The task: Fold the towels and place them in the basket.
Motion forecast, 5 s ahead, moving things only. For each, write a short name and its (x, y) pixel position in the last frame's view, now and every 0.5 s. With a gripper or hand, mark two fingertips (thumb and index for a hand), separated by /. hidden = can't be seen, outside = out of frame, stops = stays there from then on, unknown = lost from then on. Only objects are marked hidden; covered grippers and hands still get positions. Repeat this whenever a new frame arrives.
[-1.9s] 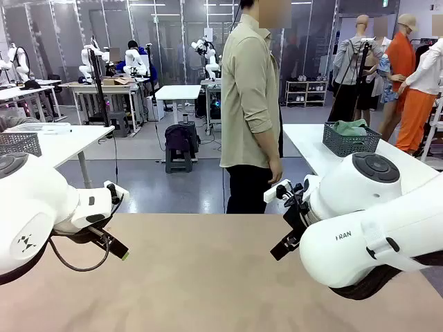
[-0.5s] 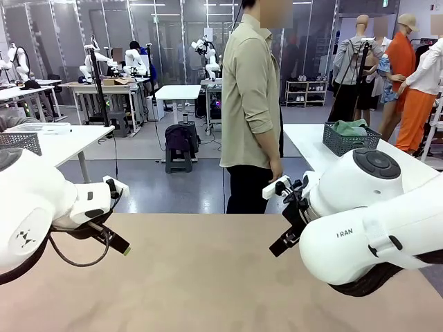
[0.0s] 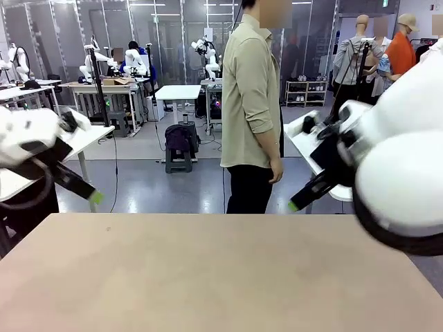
dark gray plastic basket: hidden (351, 140) (351, 140) (351, 140) (351, 140) (351, 140) (351, 140) (351, 140) (350, 140) (331, 136) (335, 113)
green towel: hidden (350, 131) (350, 131) (350, 131) (350, 131) (350, 131) (350, 131) (350, 131) (349, 131) hidden (334, 100)
green towel: hidden (350, 129) (350, 129) (350, 129) (350, 129) (350, 129) (350, 129) (350, 129) (350, 129) hidden (334, 102)
hand on the left: (280, 178)/(271, 183) (280, 178)/(271, 183) (279, 177)/(271, 183) (279, 174)/(271, 179) (277, 171)/(269, 176) (277, 167)/(270, 173) (280, 164)/(272, 170) (325, 144)/(323, 152) (358, 132)/(357, 142) (344, 130)/(340, 139) (343, 108)/(343, 114)
hand on the right: outside outside outside outside outside outside outside outside (332, 116)/(336, 120) outside (323, 87)/(330, 89)
robot's left gripper: (101, 200)/(81, 185) (45, 163)/(30, 147) (20, 170)/(12, 154) (20, 168)/(12, 153) outside outside outside stops
robot's right gripper: (317, 190)/(292, 208) (373, 160)/(346, 177) (386, 156)/(358, 172) (388, 155)/(360, 171) (430, 97)/(404, 112) outside outside stops

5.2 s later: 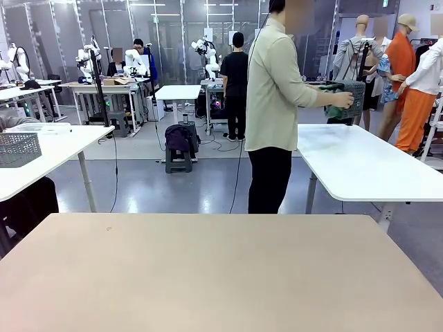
dark gray plastic basket: (345, 100) (350, 91) (349, 94) (346, 123) (364, 152) (401, 163) (406, 165) stops
white towel: hidden hidden (331, 120) (331, 120) hidden (331, 120) (331, 120) (331, 120) (331, 119) (331, 111) (324, 102)
green towel: (334, 100) (334, 117) (328, 128) (328, 128) hidden (328, 128) stops
green towel: (334, 102) (340, 120) (341, 132) (341, 132) hidden (341, 132) stops
blue-gray towel: hidden (322, 121) (315, 128) (315, 128) hidden (315, 128) stops
hand on the left: (351, 94)/(354, 100) (354, 86)/(359, 90) (354, 89)/(358, 95) (349, 116)/(351, 125) (320, 154)/(317, 163) (252, 190)/(246, 196) (275, 181)/(272, 189) (265, 176)/(260, 182) (296, 165)/(291, 172) (305, 156)/(300, 162) (303, 138)/(300, 145)
hand on the right: (323, 87)/(330, 89) (328, 82)/(334, 84) (332, 83)/(338, 86) (338, 104)/(344, 105) (355, 130)/(364, 130) (385, 140)/(397, 141) (380, 138)/(391, 136) (316, 133)/(322, 132) (317, 120)/(321, 117) (322, 100)/(326, 96) (325, 77)/(330, 71)

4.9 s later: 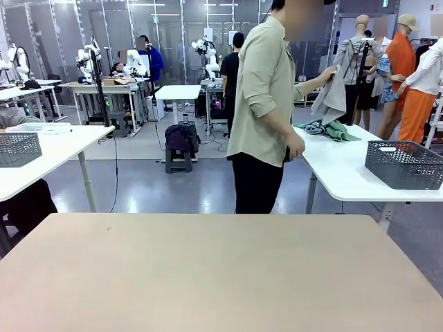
white towel: (330, 97) (302, 123) (229, 158) (205, 171) (202, 180) (200, 208) (201, 259) (200, 274) stops
hand on the left: (303, 149)/(298, 156) (302, 94)/(305, 99) (228, 117)/(231, 122) (193, 151)/(191, 158) (162, 157)/(163, 167) (145, 152)/(145, 174) (152, 206)/(150, 224) (160, 223)/(156, 239) (166, 210)/(158, 228) (170, 198)/(167, 209) (181, 204)/(180, 212)
hand on the right: (331, 76)/(336, 68) (304, 83)/(309, 82) (242, 106)/(241, 112) (217, 126)/(216, 133) (231, 149)/(232, 155) (258, 158)/(257, 166) (254, 207)/(252, 216) (251, 227)/(252, 238) (256, 211)/(263, 223) (272, 190)/(281, 198) (276, 172)/(284, 178)

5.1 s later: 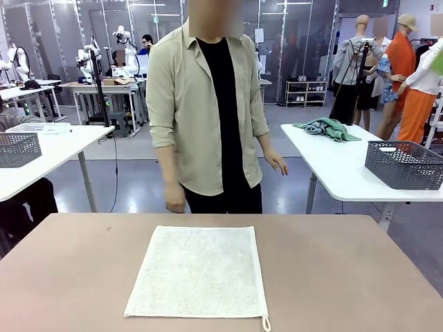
green towel: (328, 128) (328, 128) hidden hidden hidden hidden hidden hidden (311, 139) (326, 141) (344, 144)
hand on the left: (184, 206)/(182, 213) (219, 198)/(214, 205) (239, 188)/(232, 194) (269, 176)/(261, 182) (284, 165)/(277, 172) (300, 128)/(298, 135) (310, 106)/(313, 113) (320, 112)/(321, 119) (329, 117)/(330, 125) (332, 123)/(332, 132) (333, 129)/(332, 138)
hand on the right: (276, 168)/(284, 174) (284, 149)/(291, 155) outside outside outside outside (305, 88)/(309, 91) (307, 96)/(311, 100) (308, 104)/(313, 108) (311, 110)/(316, 115) (314, 116)/(318, 120)
robot's left gripper: outside (35, 140)/(57, 120) (48, 166)/(76, 146) (60, 168)/(86, 147) (64, 172)/(89, 151) (96, 227)/(114, 202) (106, 282)/(122, 254) (112, 303)/(126, 273) (122, 324)/(135, 292) (122, 324)/(135, 292) (126, 324)/(136, 290)
robot's right gripper: outside/(433, 74) (349, 145)/(350, 172) (308, 174)/(316, 203) (302, 173)/(310, 202) (302, 177)/(310, 206) (292, 213)/(297, 242) (283, 260)/(286, 291) (272, 276)/(272, 309) (266, 288)/(267, 321) (266, 288)/(265, 321) (266, 294)/(267, 329)

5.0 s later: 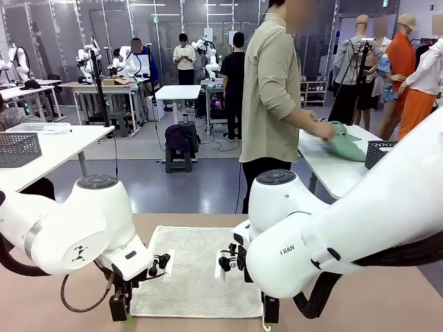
white towel: (199, 273) (199, 273) (199, 273) (199, 273) (199, 273) (199, 272) (198, 272) (198, 270) (198, 264) (199, 254) (199, 246)
green towel: (344, 144) (330, 148) (328, 150) (328, 151) (322, 149) (320, 148) (319, 147) (318, 147) (316, 147) hidden hidden
hand on the left: (333, 129)/(332, 138) (340, 137)/(338, 146) (351, 148)/(347, 156) (347, 156)/(346, 162) (334, 154)/(330, 162) (328, 152)/(323, 160) (323, 150)/(318, 158) (320, 149)/(315, 157) (323, 149)/(318, 156) outside outside
hand on the right: (314, 116)/(318, 120) (317, 119)/(322, 123) outside outside outside outside outside (319, 143)/(324, 147) outside outside outside
robot's left gripper: (126, 324)/(136, 290) (127, 324)/(136, 290) (128, 322)/(137, 291) (131, 317)/(137, 299) (136, 307)/(137, 305) (136, 310)/(136, 308) (135, 310)/(135, 308) (134, 301)/(135, 299) (133, 289)/(134, 287) (139, 253)/(140, 252) (145, 229)/(146, 227)
robot's right gripper: (266, 294)/(267, 329) (260, 298)/outside (258, 298)/(260, 328) (257, 300)/(259, 323) (257, 306)/(257, 313) (256, 306)/(257, 311) (256, 306)/(257, 311) (255, 302)/(255, 306) (254, 288)/(254, 292) (255, 249)/(256, 253) (253, 225)/(253, 228)

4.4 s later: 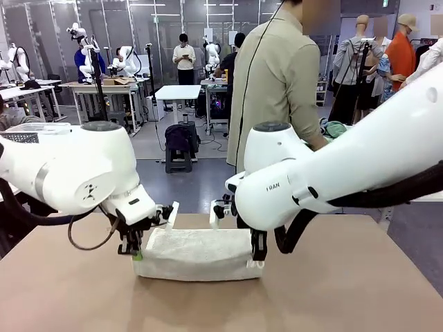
white towel: (199, 255) (199, 248) (200, 240) stops
hand on the left: outside outside (348, 174)/(352, 185) (298, 179)/(290, 185) (296, 173)/(289, 179) (306, 178)/(298, 184) (292, 189)/(284, 196) outside outside outside (309, 104)/(311, 111)
hand on the right: outside outside outside outside outside (314, 104)/(318, 107) outside outside (321, 85)/(327, 84) (311, 93)/(316, 94) (302, 100)/(306, 102)
robot's left gripper: (138, 260)/(139, 258) (144, 232)/(145, 230) (150, 222)/(150, 220) (151, 225)/(151, 224) (151, 230)/(152, 227) (151, 220)/(153, 213) (145, 216)/(148, 206) (109, 225)/(114, 214) (96, 225)/(105, 213) (88, 206)/(97, 196) (96, 206)/(102, 198)
robot's right gripper: (255, 256)/(255, 260) (254, 228)/(254, 231) (253, 219)/(253, 221) (251, 225)/(251, 227) (250, 227)/(250, 232) (249, 216)/(249, 226) (239, 205)/(233, 216) (269, 193)/(255, 199) (278, 222)/(264, 220) (276, 213)/(262, 212) (270, 219)/(254, 215)

